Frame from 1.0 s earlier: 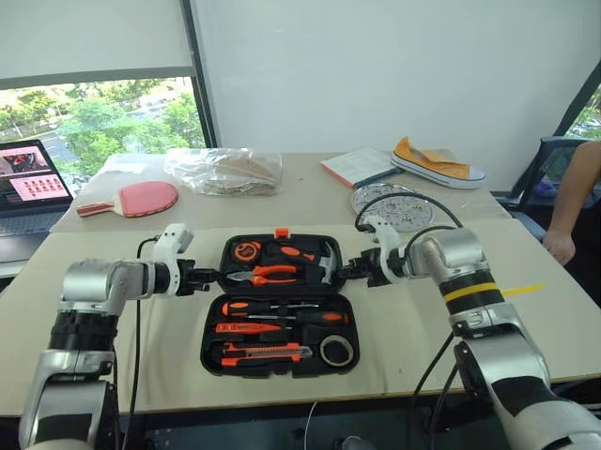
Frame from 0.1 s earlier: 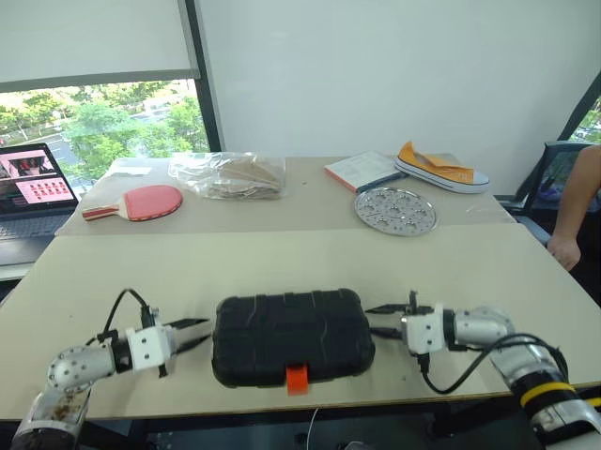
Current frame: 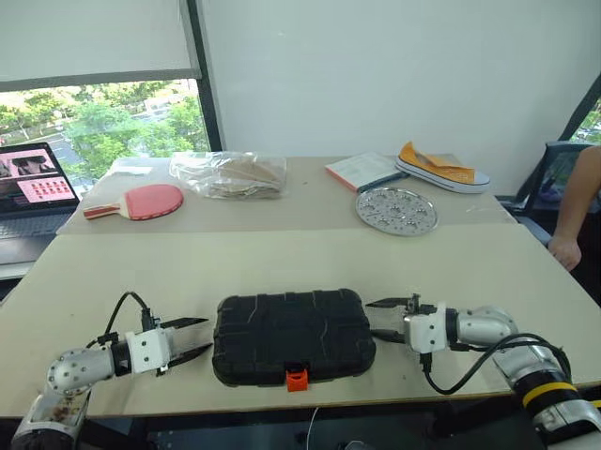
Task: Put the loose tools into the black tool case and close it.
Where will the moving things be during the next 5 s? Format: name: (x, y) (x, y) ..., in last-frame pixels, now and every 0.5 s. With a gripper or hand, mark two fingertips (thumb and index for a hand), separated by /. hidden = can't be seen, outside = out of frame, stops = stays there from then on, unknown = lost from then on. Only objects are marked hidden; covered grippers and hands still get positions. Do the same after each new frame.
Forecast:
black tool case with orange latch: (293, 337) (296, 334) (298, 331) (298, 319) (294, 314) stops
left gripper: (209, 320)/(213, 343) (223, 309)/(224, 324) (237, 298)/(235, 306) (242, 287)/(241, 290) (267, 281)/(266, 284) (285, 284)/(284, 287) (289, 283)/(288, 286) (291, 284)/(290, 287) stops
right gripper: (365, 305)/(366, 332) (355, 328)/(356, 345) (346, 352)/(346, 357) (350, 331)/(350, 334) (343, 333)/(343, 335) (333, 338)/(333, 341) (329, 339)/(329, 342) (329, 338)/(329, 341) (332, 336)/(332, 338) (338, 329)/(338, 332) (337, 326)/(337, 329)
human hand: (550, 252)/(563, 268) (551, 254)/(564, 270) (552, 256)/(565, 272) (560, 259)/(573, 276) (557, 258)/(570, 274) (553, 256)/(567, 272) (556, 258)/(570, 274) (559, 259)/(573, 275) stops

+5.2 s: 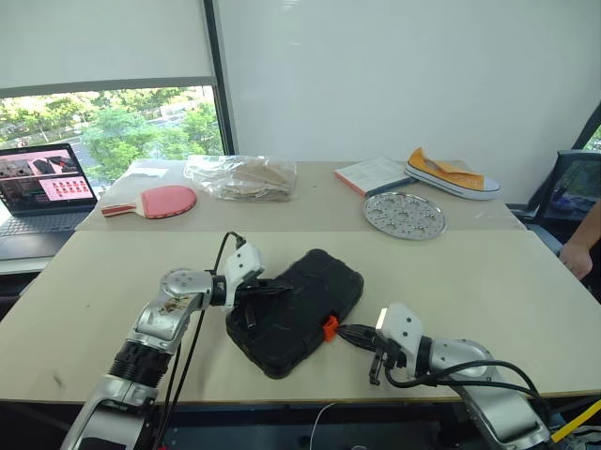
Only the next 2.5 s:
black tool case with orange latch: (295, 312) (292, 313) (291, 312) (290, 311) (286, 310) (283, 313)
left gripper: (292, 286)/(291, 289) (292, 286)/(291, 289) (291, 284)/(290, 287) (291, 284)/(290, 287) (285, 283)/(285, 288) (267, 280)/(272, 297)
right gripper: (335, 328)/(335, 331) (326, 340)/(326, 343) (324, 338)/(324, 341) (330, 326)/(330, 329) (332, 322)/(331, 327) (359, 314)/(352, 326)
human hand: (561, 261)/(575, 277) (557, 258)/(570, 274) (558, 259)/(572, 275) (557, 258)/(571, 274) (554, 256)/(568, 272) (552, 252)/(565, 268)

